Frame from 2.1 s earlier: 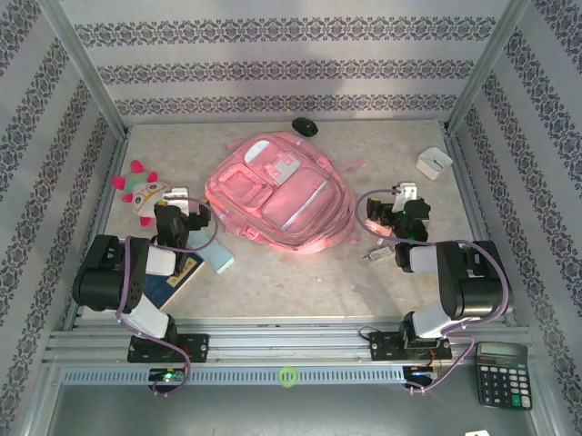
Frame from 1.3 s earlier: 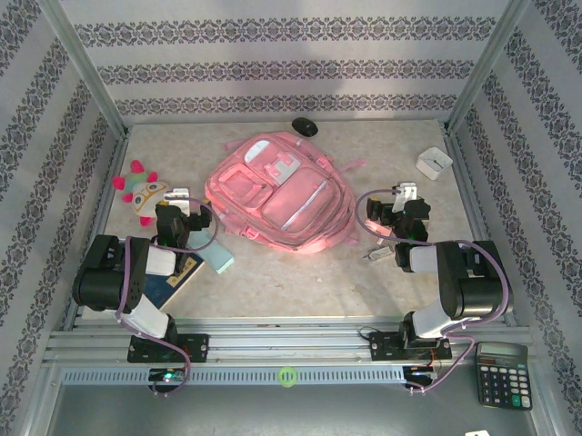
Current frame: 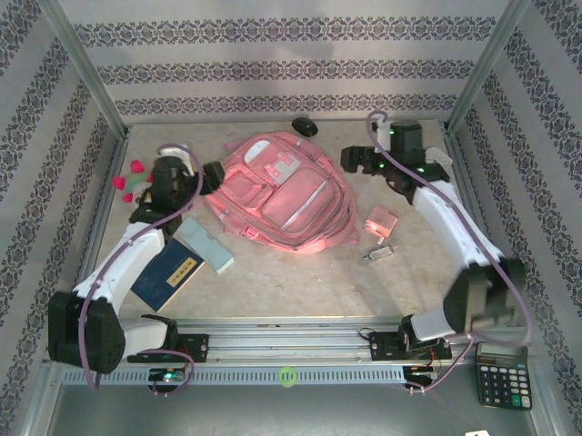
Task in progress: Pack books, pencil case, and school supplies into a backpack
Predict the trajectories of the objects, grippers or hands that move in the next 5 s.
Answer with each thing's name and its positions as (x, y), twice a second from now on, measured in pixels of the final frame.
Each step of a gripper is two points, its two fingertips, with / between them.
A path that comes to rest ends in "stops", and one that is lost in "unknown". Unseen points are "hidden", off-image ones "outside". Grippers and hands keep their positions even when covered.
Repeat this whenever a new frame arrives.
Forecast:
pink backpack: (282, 193) (284, 195) (278, 203) (281, 207) (280, 211) (279, 224) (279, 227) (278, 227) (276, 222) stops
robot's left gripper: (199, 169)/(220, 165) (234, 212)/(248, 207) (232, 189)/(246, 185) (230, 196)/(245, 192) (234, 193)/(247, 190) (232, 207)/(249, 205) (272, 200)/(282, 221) (298, 247)/(299, 271) (302, 246)/(302, 246) (280, 222)/(281, 222) (277, 218)/(277, 218)
robot's right gripper: (348, 154)/(379, 155) (318, 197)/(338, 200) (286, 243)/(306, 244) (320, 184)/(341, 189) (319, 205)/(333, 209) (319, 226)/(338, 230) (346, 208)/(366, 209) (347, 228)/(367, 229) (345, 230)/(366, 230) (346, 218)/(365, 222) (336, 205)/(349, 215)

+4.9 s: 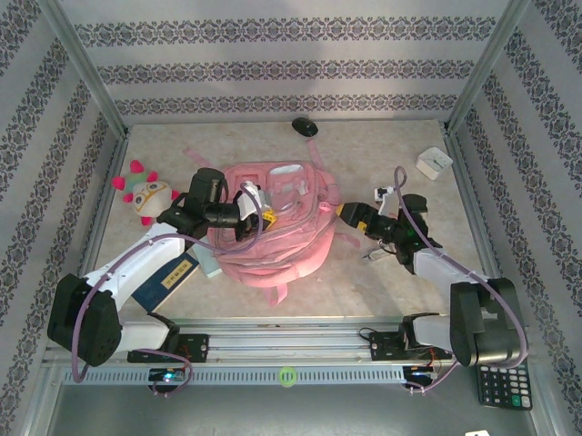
pink backpack: (273, 223) (272, 227) (275, 223) (275, 222) (273, 213) (265, 203) (272, 201) (277, 200) (281, 199) (286, 198) (287, 199)
robot's left gripper: (277, 217)/(277, 217) (276, 219)/(276, 219) (274, 212)/(274, 212) (274, 210)/(274, 210) (275, 201)/(275, 201) (280, 190)/(280, 190) (292, 184)/(308, 198) (269, 206)/(278, 234) (274, 214)/(274, 214) (285, 200)/(285, 200) (289, 202)/(289, 202)
robot's right gripper: (338, 209)/(351, 218) (329, 201)/(337, 210) (332, 214)/(336, 218) (334, 218)/(336, 219) (332, 221)/(332, 221) (312, 233)/(312, 233) (307, 241)/(307, 241) (315, 239)/(315, 239) (318, 239)/(318, 239) (297, 244)/(297, 244) (274, 242)/(287, 242)

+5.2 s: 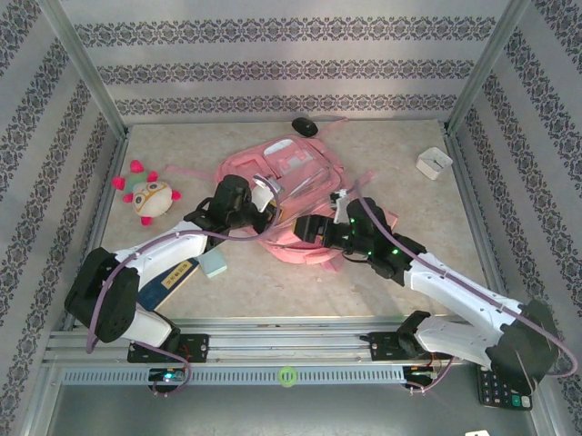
pink backpack: (287, 200) (293, 203) (294, 203) (292, 203) (292, 204) (291, 204) (290, 206) (294, 216) (294, 217) (292, 211) (290, 207)
robot's left gripper: (284, 208)/(284, 208) (285, 207)/(285, 207) (263, 186)/(275, 197) (231, 230)/(245, 236) (258, 253)/(270, 258) (271, 238)/(275, 241) (262, 235)/(262, 235) (232, 218)/(232, 218) (213, 197)/(234, 200) (213, 209)/(234, 219) (208, 214)/(231, 219)
robot's right gripper: (293, 226)/(311, 229) (300, 220)/(316, 230) (298, 216)/(298, 216) (289, 202)/(290, 202) (285, 201)/(286, 202) (282, 200)/(283, 200) (281, 200)/(282, 200) (295, 191)/(295, 192) (289, 188)/(290, 188) (283, 208)/(284, 209) (292, 251)/(306, 257)

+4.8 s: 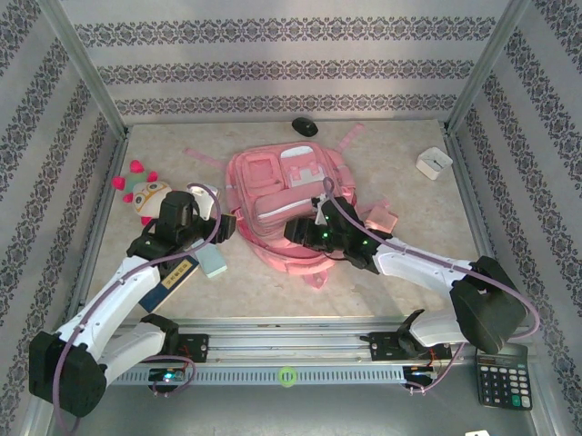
dark blue book: (161, 276) (161, 276) (161, 276) (161, 276) (161, 276) (166, 272) (190, 262) (186, 257) stops
light blue pencil case: (204, 246) (204, 246) (204, 246) (204, 246) (204, 246) (206, 244) (224, 222) stops
robot's left gripper: (212, 208)/(234, 217) (197, 227)/(220, 223) (158, 259)/(179, 232) (131, 287)/(146, 256) (132, 302)/(143, 270) (145, 292)/(158, 263) (181, 287)/(198, 260) (168, 270)/(191, 244) (156, 254)/(180, 233) (165, 253)/(189, 234) (162, 254)/(186, 234)
robot's right gripper: (285, 230)/(295, 234) (310, 254)/(325, 260) (253, 242)/(269, 243) (247, 237)/(262, 238) (257, 239)/(273, 240) (243, 243)/(258, 242) (225, 249)/(240, 253) (216, 261)/(232, 268) stops

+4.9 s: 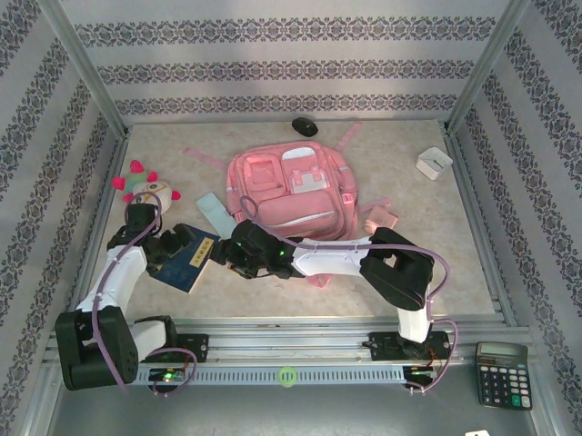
dark blue book: (186, 258) (184, 256) (185, 257) (185, 258) (196, 267) (202, 267) (200, 267) (198, 268) (195, 270) (195, 270) (200, 266)
robot's left gripper: (165, 258)/(189, 238) (163, 249)/(188, 230) (160, 247)/(186, 228) (162, 248)/(186, 229) (178, 271)/(196, 251) (182, 273)/(201, 255) (191, 273)/(208, 256) (180, 283)/(201, 262) (177, 287)/(200, 265) (180, 290)/(199, 272) (191, 283)/(208, 265)
robot's right gripper: (213, 257)/(229, 266) (213, 257)/(229, 266) (214, 258)/(231, 267) (214, 258)/(231, 266) (215, 256)/(231, 263) (219, 263)/(233, 269) (225, 260)/(232, 263) (228, 260)/(236, 262) (217, 258)/(227, 260) (217, 262)/(224, 263) (223, 258)/(228, 259)

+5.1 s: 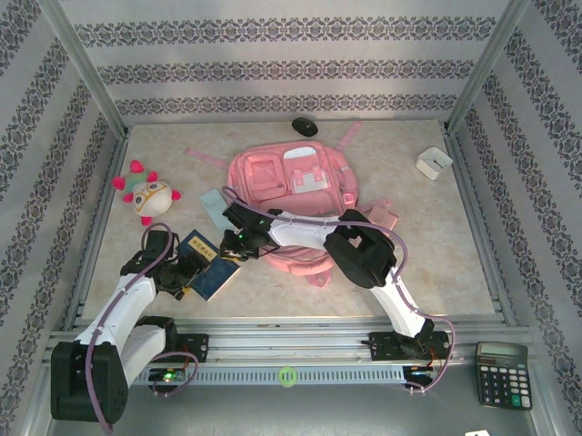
dark blue book: (201, 265) (205, 252) (197, 244) (201, 227) (212, 204) (226, 199) (241, 207) (255, 211) (285, 238) (282, 258) (280, 260)
robot's left gripper: (194, 283)/(209, 265) (200, 264)/(212, 248) (202, 252)/(204, 251) (185, 242)/(187, 240) (202, 221)/(203, 220) (224, 211)/(225, 212) (232, 227)/(232, 228) (243, 227)/(243, 231) (233, 221)/(240, 241) (254, 242)/(258, 270) (267, 258)/(267, 259)
robot's right gripper: (224, 257)/(229, 258) (227, 253)/(231, 254) (229, 257)/(234, 258) (226, 233)/(236, 235) (244, 224)/(257, 224) (276, 228)/(289, 222) (269, 235)/(281, 221) (266, 228)/(266, 227) (312, 252)/(313, 250) (307, 262)/(307, 260) (303, 259)/(303, 255)

